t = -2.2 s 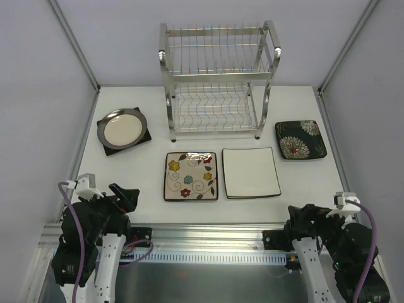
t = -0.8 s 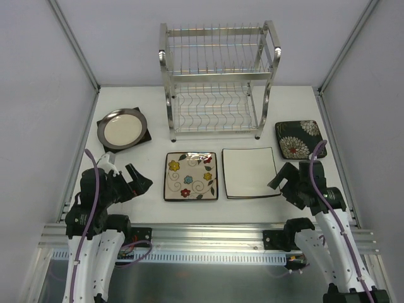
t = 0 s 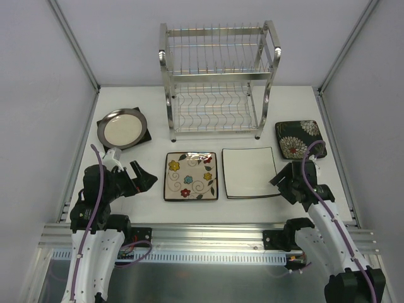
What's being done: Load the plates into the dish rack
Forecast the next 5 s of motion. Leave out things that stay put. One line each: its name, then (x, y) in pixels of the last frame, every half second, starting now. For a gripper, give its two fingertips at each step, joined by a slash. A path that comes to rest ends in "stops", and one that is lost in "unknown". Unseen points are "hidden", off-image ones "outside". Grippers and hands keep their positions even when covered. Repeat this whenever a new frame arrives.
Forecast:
white square plate: (250, 172) (249, 171) (244, 168) stops
robot's left gripper: (139, 181)/(156, 177) (139, 182)/(156, 177) (139, 182)/(156, 177) (147, 182)/(162, 175) (180, 183)/(199, 176) (208, 180)/(225, 174) (218, 184)/(229, 180) (221, 185)/(230, 181) (222, 184)/(228, 182) (221, 182)/(225, 181) (221, 179)/(224, 178)
robot's right gripper: (271, 182)/(282, 193) (270, 182)/(280, 192) (266, 179)/(276, 188) (264, 179)/(274, 187) (265, 178)/(277, 186) (267, 177)/(282, 188) (267, 179)/(283, 191) (267, 180)/(283, 192) (268, 180)/(283, 192) (267, 180)/(283, 192) (264, 179)/(279, 190)

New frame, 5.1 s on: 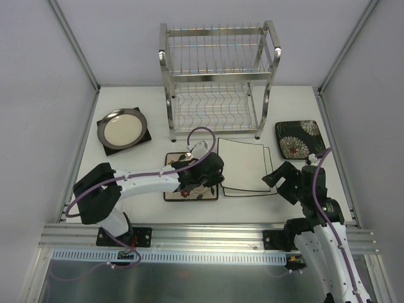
white square plate: (243, 165) (243, 163) (244, 163) (246, 162) (248, 164) (249, 166) (250, 168) (251, 169) (254, 172) (258, 174) (255, 165)
robot's left gripper: (221, 178)/(224, 178) (224, 174)/(224, 174) (228, 172)/(228, 172) (230, 174)/(231, 174) (234, 178)/(235, 177) (239, 182)/(239, 181) (240, 185)/(240, 184) (239, 189)/(239, 188) (241, 198)/(245, 192) (236, 202)/(247, 187) (217, 189)/(230, 178)
robot's right gripper: (264, 178)/(278, 190) (260, 179)/(272, 192) (257, 184)/(265, 200) (258, 176)/(262, 192) (260, 173)/(262, 188) (261, 173)/(263, 186) (262, 175)/(264, 184) (264, 178)/(265, 182) (267, 176)/(268, 178) (273, 174)/(275, 176) (279, 160)/(281, 161)

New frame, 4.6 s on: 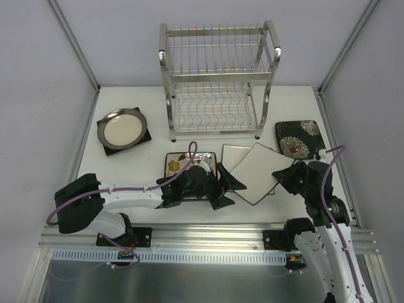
white square plate: (259, 174) (255, 164) (251, 155) (249, 127) (253, 69) (257, 37) (261, 21) (263, 19) (267, 15) (273, 9) (271, 10)
robot's left gripper: (235, 201)/(246, 187) (212, 184)/(226, 174) (181, 162)/(198, 155) (154, 156)/(174, 153) (133, 162)/(157, 161) (120, 164)/(144, 161) (115, 163)/(140, 158) (115, 163)/(140, 159) (113, 163)/(138, 159) stops
robot's right gripper: (274, 173)/(276, 175) (279, 158)/(281, 159) (271, 148)/(273, 148) (269, 121)/(271, 121) (276, 69)/(277, 69) (273, 29)/(275, 29) (279, 15)/(282, 16) (285, 8)/(287, 8) (287, 3)/(289, 3) outside outside

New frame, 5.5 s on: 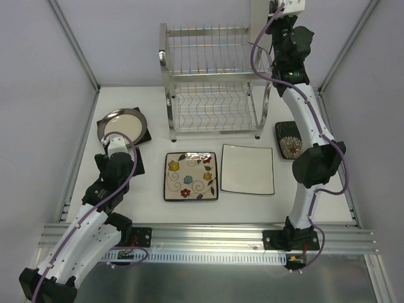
white square plate: (263, 14) (262, 21) (264, 27) (264, 30) (258, 31) (263, 31) (266, 30) stops
robot's left gripper: (111, 164)/(136, 160) (111, 163)/(136, 159) (111, 163)/(136, 159) (112, 162)/(137, 158) (111, 162)/(136, 158) (111, 162)/(136, 158) (111, 162)/(136, 158) (112, 162)/(137, 158) (115, 162)/(140, 158) (123, 162)/(147, 160) (126, 162)/(149, 161)
robot's right gripper: (272, 1)/(275, 0) (272, 10)/(274, 10) (273, 21)/(276, 21) (273, 30)/(275, 30) (260, 36)/(267, 37) (262, 44)/(268, 45) (256, 51)/(268, 54) (249, 54)/(273, 58) (265, 64)/(290, 70) (279, 116)/(301, 127) (276, 161)/(293, 175)

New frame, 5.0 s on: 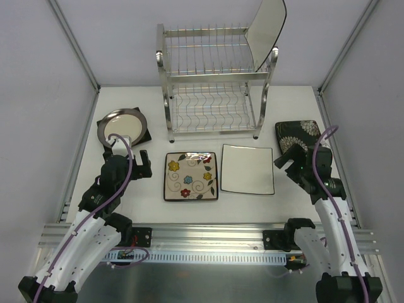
white square plate: (247, 169) (247, 169) (247, 169) (247, 169) (246, 167) (251, 165) (254, 163) (247, 156) (239, 145) (236, 137) (235, 134)
robot's left gripper: (126, 162)/(149, 161) (126, 162)/(150, 161) (130, 163)/(153, 163) (139, 164)/(161, 166) (151, 166)/(172, 168) (166, 164)/(185, 165) (176, 163)/(195, 162) (186, 163)/(204, 157) (196, 154)/(210, 147) (209, 146)/(216, 139) (213, 142)/(216, 139)
robot's right gripper: (276, 161)/(293, 175) (268, 180)/(277, 195) (265, 179)/(271, 190) (264, 179)/(269, 188) (266, 184)/(267, 184) (271, 179)/(271, 179) (279, 174)/(279, 174) (272, 168)/(272, 168) (267, 156)/(267, 156) (265, 151)/(265, 151) (265, 149)/(265, 149)

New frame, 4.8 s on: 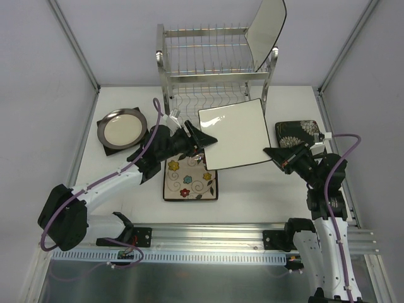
white square plate: (235, 134) (235, 134) (234, 136) (231, 143) (227, 145) (229, 143) (229, 141) (229, 141) (232, 136) (239, 114) (246, 92)
robot's left gripper: (211, 144)/(217, 139) (214, 141)/(217, 138) (215, 142)/(215, 141) (211, 145)/(212, 145) (205, 144)/(206, 144) (207, 143)/(208, 142) (208, 142)/(208, 141) (207, 140)/(207, 140) (204, 141)/(207, 140) (180, 138)/(191, 139) (154, 150)/(173, 150)
robot's right gripper: (265, 149)/(265, 149) (264, 149)/(264, 149) (264, 152)/(264, 153) (259, 149)/(267, 155) (254, 140)/(261, 146) (250, 131)/(255, 135) (246, 139)/(249, 141) (247, 142)/(248, 142) (249, 140)/(249, 141) (257, 119)/(258, 119) (269, 73)/(271, 72)

